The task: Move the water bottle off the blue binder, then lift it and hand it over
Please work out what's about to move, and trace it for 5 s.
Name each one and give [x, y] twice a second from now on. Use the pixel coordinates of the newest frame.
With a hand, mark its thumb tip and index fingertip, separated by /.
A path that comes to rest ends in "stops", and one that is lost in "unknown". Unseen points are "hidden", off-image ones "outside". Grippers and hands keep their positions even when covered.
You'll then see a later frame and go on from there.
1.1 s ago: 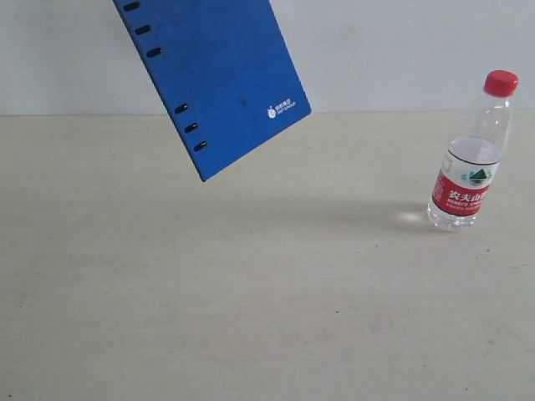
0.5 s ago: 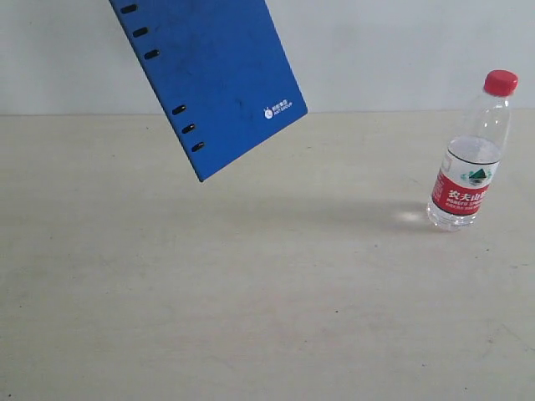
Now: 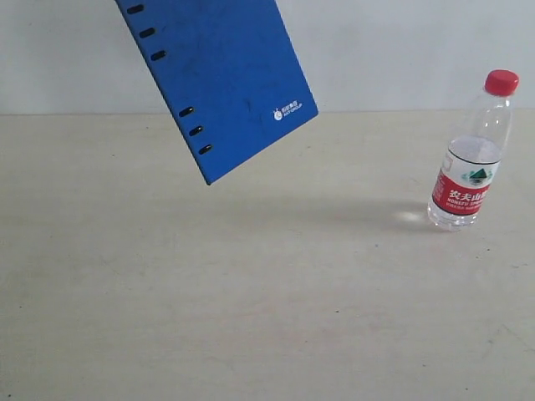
blue binder: [221, 59] [223, 58] [236, 66] [276, 72] [324, 71] [294, 73] [271, 73] [265, 70] [259, 67] stops
human hand: outside outside outside [242, 1]/[231, 7] [275, 0]/[266, 6] [251, 0]/[242, 6] [236, 0]/[226, 5] outside outside outside outside

